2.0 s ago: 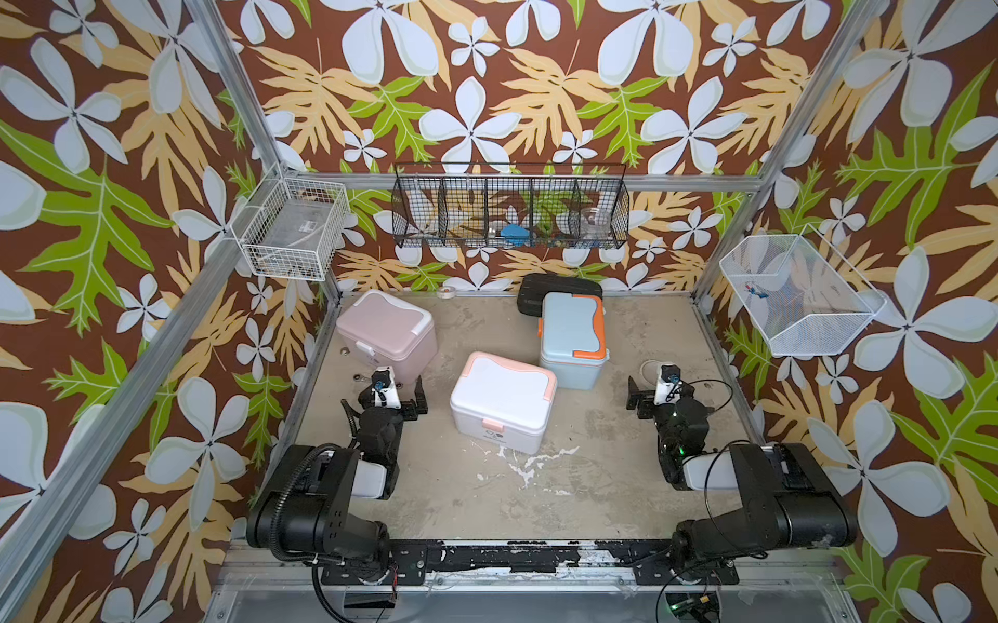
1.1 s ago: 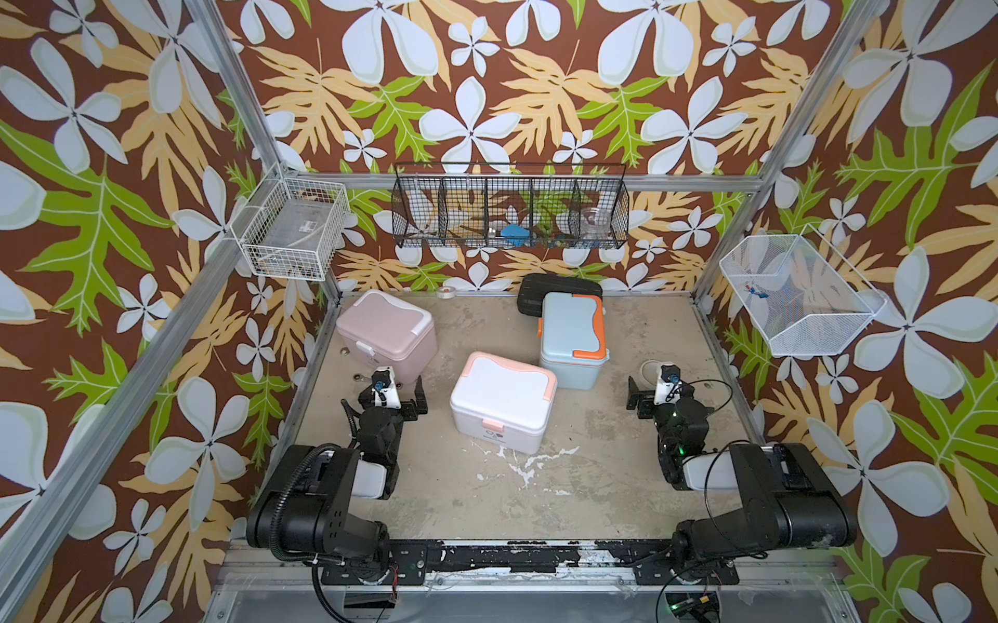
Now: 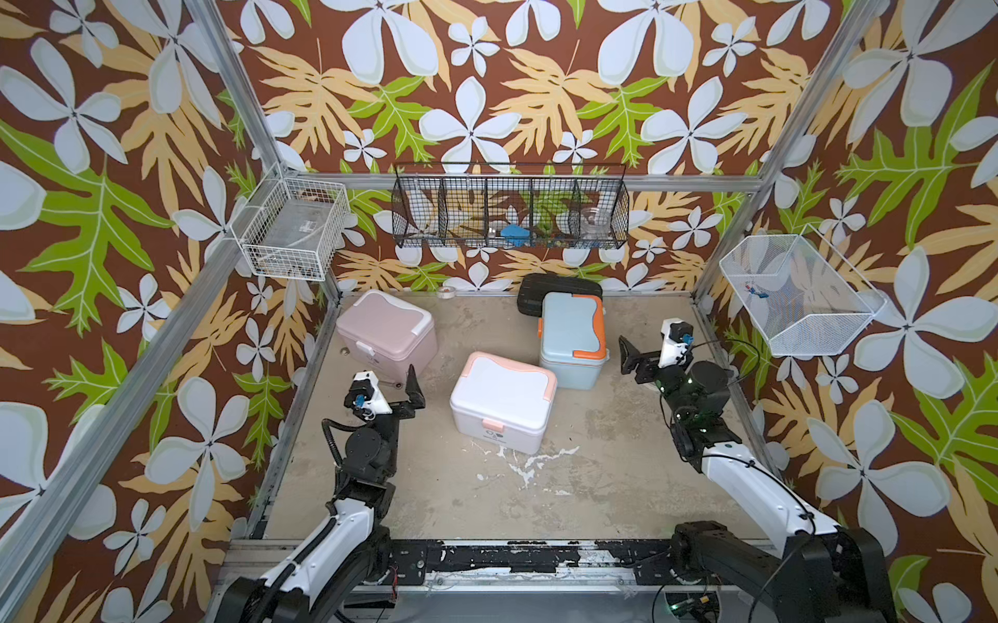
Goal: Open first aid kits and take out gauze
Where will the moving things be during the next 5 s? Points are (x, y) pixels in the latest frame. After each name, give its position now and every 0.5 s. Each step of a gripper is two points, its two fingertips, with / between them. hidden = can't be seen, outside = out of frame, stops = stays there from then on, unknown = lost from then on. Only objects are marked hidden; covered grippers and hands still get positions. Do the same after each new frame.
robot's left gripper: (367, 372)/(410, 367) (389, 354)/(419, 347) (409, 368)/(436, 354) (438, 366)/(465, 350) (448, 411)/(474, 397) (467, 404)/(493, 389) (460, 399)/(487, 385) (464, 407)/(490, 393) (464, 402)/(490, 388) (465, 402)/(490, 388) (471, 423)/(495, 407)
robot's right gripper: (622, 337)/(662, 331) (625, 348)/(658, 348) (612, 360)/(638, 370) (570, 369)/(594, 372) (535, 368)/(559, 365) (536, 410)/(557, 403) (537, 389)/(562, 383) (513, 367)/(537, 361) (519, 408)/(540, 400) (534, 399)/(560, 392) (531, 403)/(554, 397)

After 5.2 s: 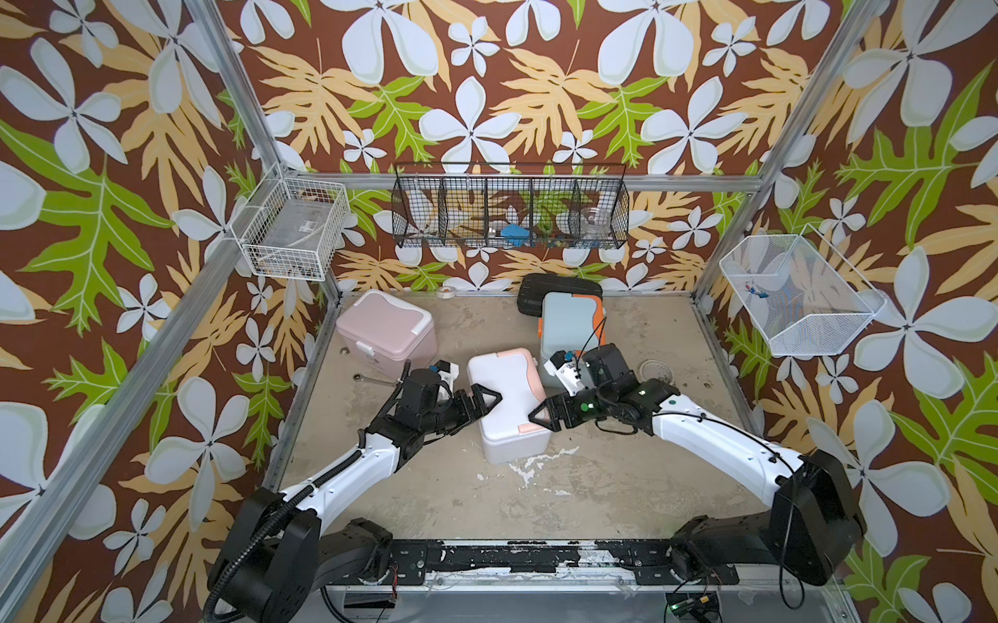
white and pink first aid kit: (510, 405) (528, 429) (545, 433) stops
robot's left gripper: (477, 413)/(501, 397) (492, 430)/(511, 417) (499, 437)/(516, 424) (510, 430)/(518, 415) (507, 430)/(515, 417) (500, 421)/(513, 411) (492, 431)/(511, 417) (504, 440)/(524, 427) (502, 433)/(520, 419) stops
robot's right gripper: (529, 418)/(550, 410) (545, 431)/(572, 423) (554, 418)/(582, 413) (553, 419)/(576, 415) (554, 413)/(576, 410) (559, 411)/(584, 407) (561, 413)/(594, 407) (568, 402)/(603, 397) (559, 409)/(590, 401) (551, 415)/(580, 407) (549, 412)/(580, 404)

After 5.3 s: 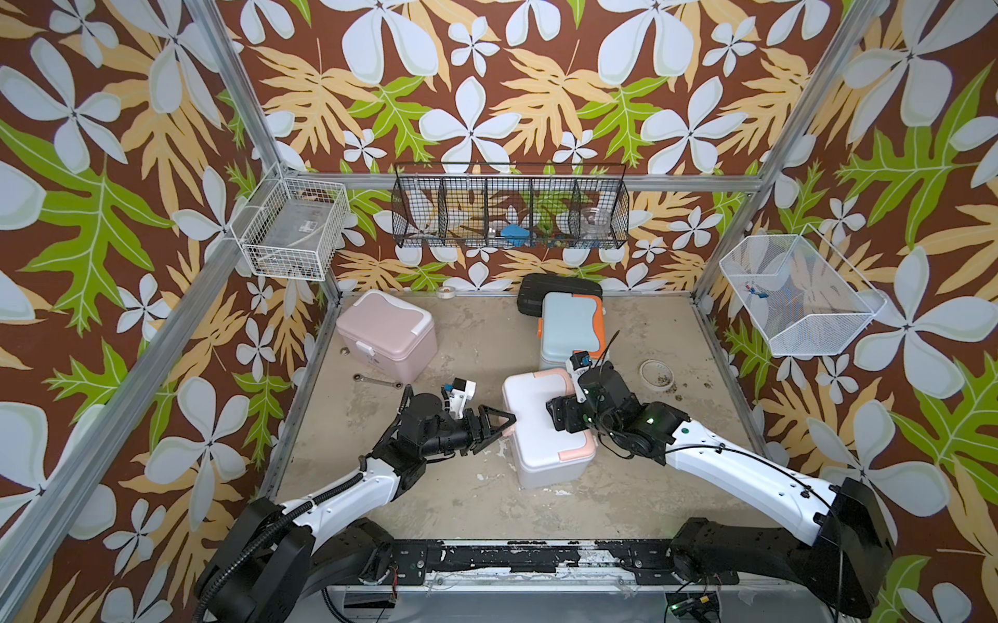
white and pink first aid kit: (549, 428) (549, 428) (549, 428) (549, 428) (547, 429) (541, 431) (535, 433) (533, 435) (534, 433) (530, 429) (526, 427)
robot's left gripper: (504, 430)/(515, 418) (497, 426)/(509, 414) (496, 426)/(520, 416) (477, 430)/(503, 421) (477, 418)/(503, 410) (494, 421)/(517, 414) (490, 432)/(513, 424) (495, 432)/(518, 424) (498, 426)/(521, 417) (505, 413)/(527, 404) (538, 392)/(559, 385)
robot's right gripper: (550, 409)/(582, 401) (551, 408)/(582, 400) (553, 411)/(585, 402) (556, 414)/(587, 406) (558, 417)/(589, 408) (552, 439)/(575, 431) (556, 435)/(580, 428) (549, 442)/(571, 434) (547, 440)/(570, 432) (537, 434)/(559, 428) (573, 400)/(602, 399)

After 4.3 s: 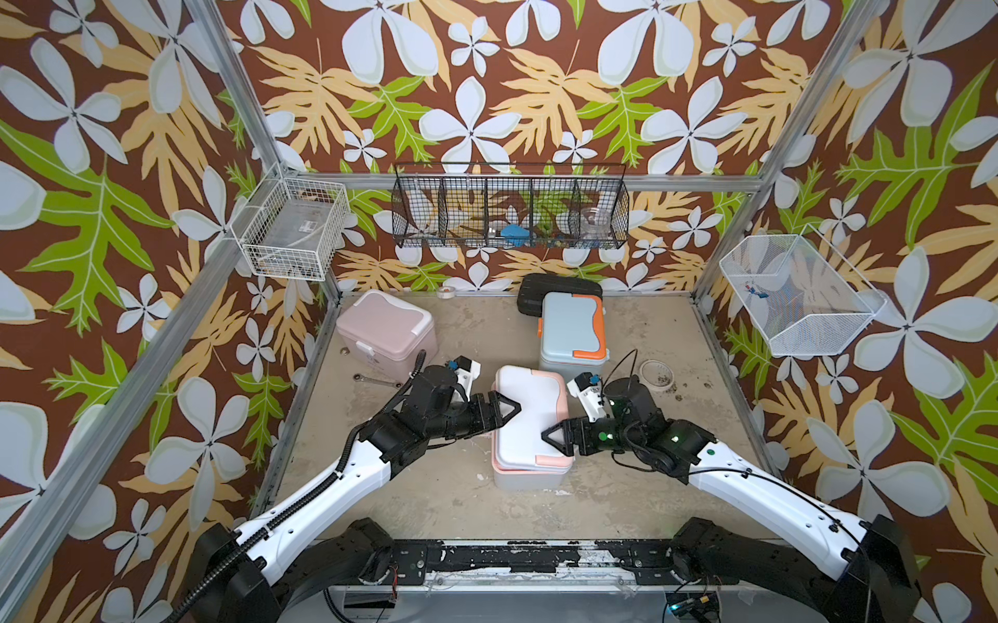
white and pink first aid kit: (532, 430) (528, 428) (531, 428) (543, 430) (545, 431) (547, 431) (552, 432) (560, 434) stops
robot's left gripper: (499, 418)/(521, 409) (519, 397)/(539, 389) (568, 391)/(592, 386) (595, 399)/(623, 398) (606, 406)/(637, 408) (598, 404)/(631, 412) (546, 406)/(578, 408) (532, 393)/(562, 397) (544, 400)/(546, 400) (534, 398)/(545, 401) (531, 391)/(551, 395)
robot's right gripper: (542, 436)/(565, 431) (553, 413)/(582, 408) (591, 384)/(618, 386) (615, 366)/(636, 376) (613, 367)/(633, 375) (609, 381)/(627, 387) (599, 393)/(621, 396) (619, 405)/(642, 410) (617, 406)/(636, 410) stops

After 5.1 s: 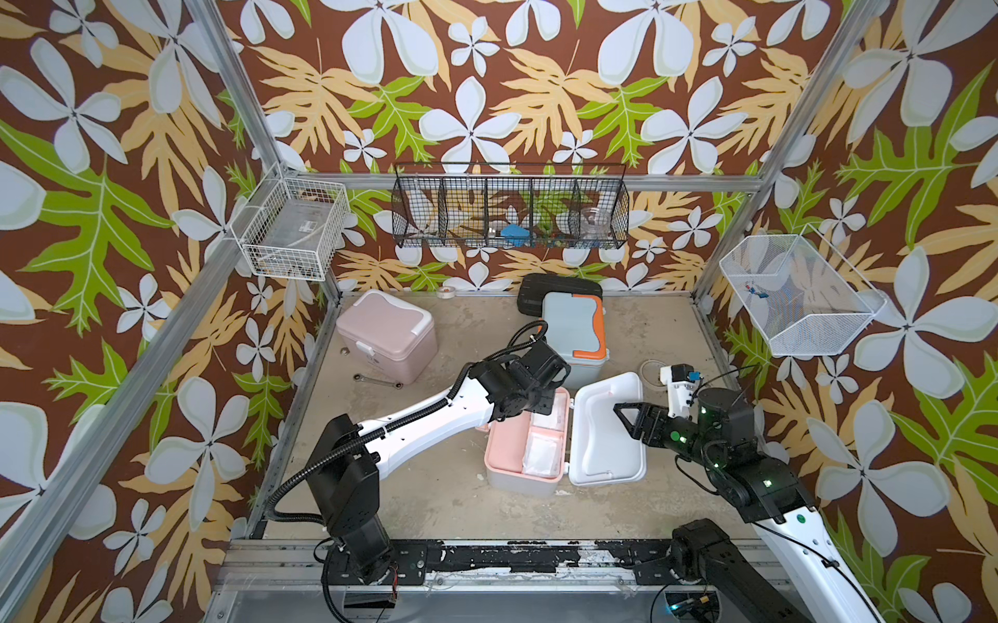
white gauze packet: (549, 408) (543, 399) (537, 390) (460, 378) (385, 378) (348, 402) (338, 410) hidden (338, 410) stops
robot's left gripper: (528, 391)/(549, 396) (536, 401)/(537, 401) (536, 389)/(537, 389) (443, 371)/(444, 371) (364, 381)/(365, 379) (328, 401)/(328, 400) (321, 409)/(323, 404) (341, 389)/(363, 360) (476, 400)/(514, 401) (516, 446)/(535, 451) (517, 442)/(528, 445)

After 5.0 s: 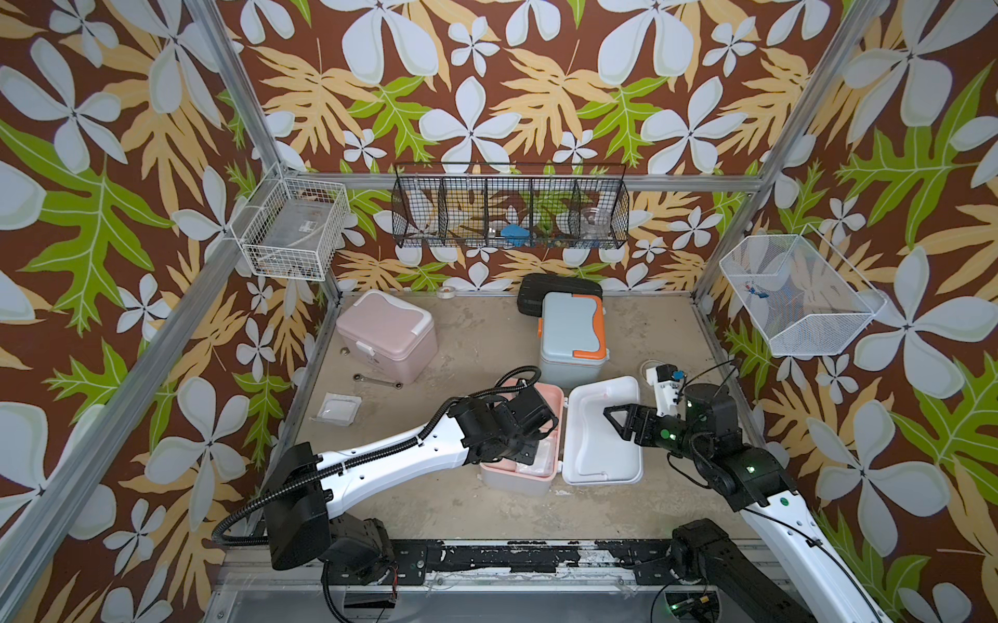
white gauze packet: (533, 455) (535, 453) (507, 408) (439, 395) (409, 401) (395, 413) (390, 409) (386, 411) hidden (382, 411) (384, 411)
robot's left gripper: (519, 442)/(526, 445) (525, 440)/(526, 440) (501, 399)/(502, 399) (419, 388)/(421, 387) (393, 400)/(394, 399) (374, 417)/(374, 416) (372, 418)/(372, 417) (361, 426)/(369, 405) (400, 379)/(434, 357) (488, 388)/(521, 392) (516, 407)/(531, 410)

